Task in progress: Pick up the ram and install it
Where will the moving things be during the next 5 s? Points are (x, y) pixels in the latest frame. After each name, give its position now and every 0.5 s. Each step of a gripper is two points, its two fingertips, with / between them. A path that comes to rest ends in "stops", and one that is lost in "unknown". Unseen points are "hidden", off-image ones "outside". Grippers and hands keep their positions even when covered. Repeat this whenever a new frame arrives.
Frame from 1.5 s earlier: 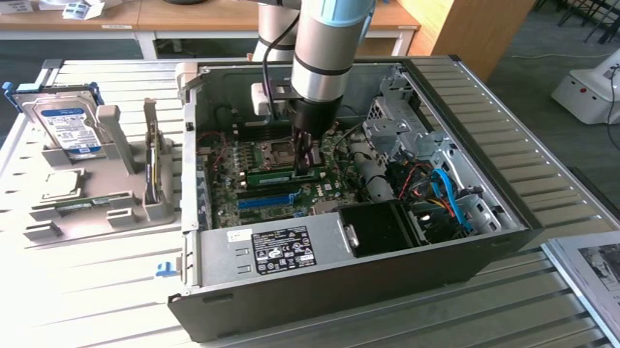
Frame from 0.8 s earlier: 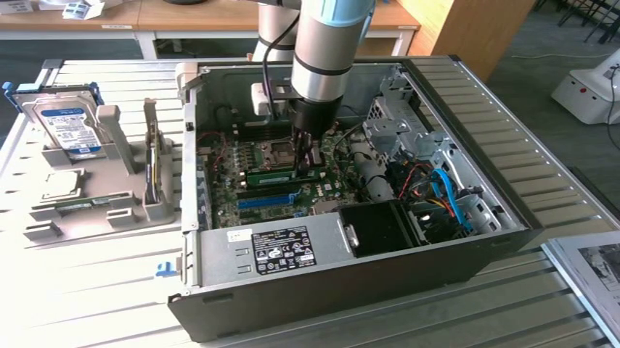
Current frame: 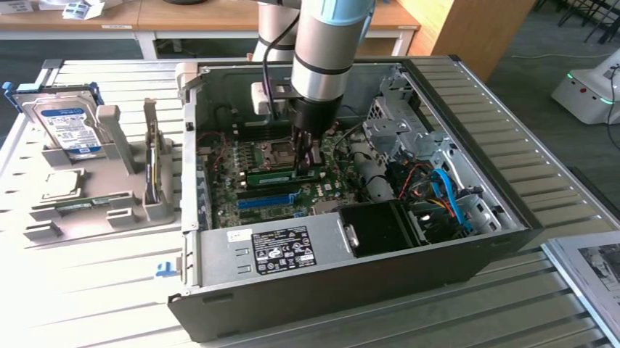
black gripper: (301, 176)/(301, 170) (302, 173)/(302, 167) (303, 171)/(303, 164) (304, 168)/(303, 161) (305, 166)/(304, 158) (306, 163)/(305, 155) (306, 159)/(305, 152) (307, 156)/(306, 149) (307, 153)/(306, 146) (308, 150)/(307, 143) (309, 147)/(308, 139)

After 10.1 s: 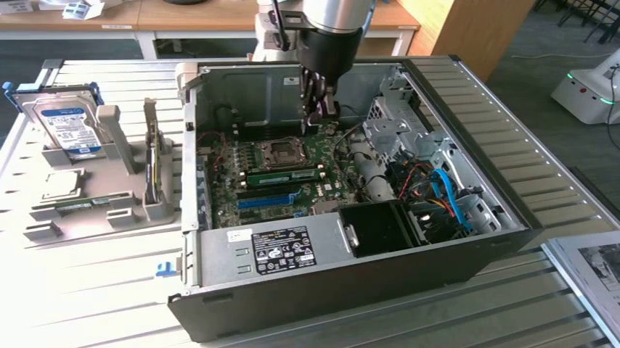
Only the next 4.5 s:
black gripper: (312, 133)/(312, 130) (315, 133)/(315, 130) (319, 133)/(319, 130) (322, 132)/(322, 130) (324, 132)/(324, 130) (326, 132)/(326, 130) stops

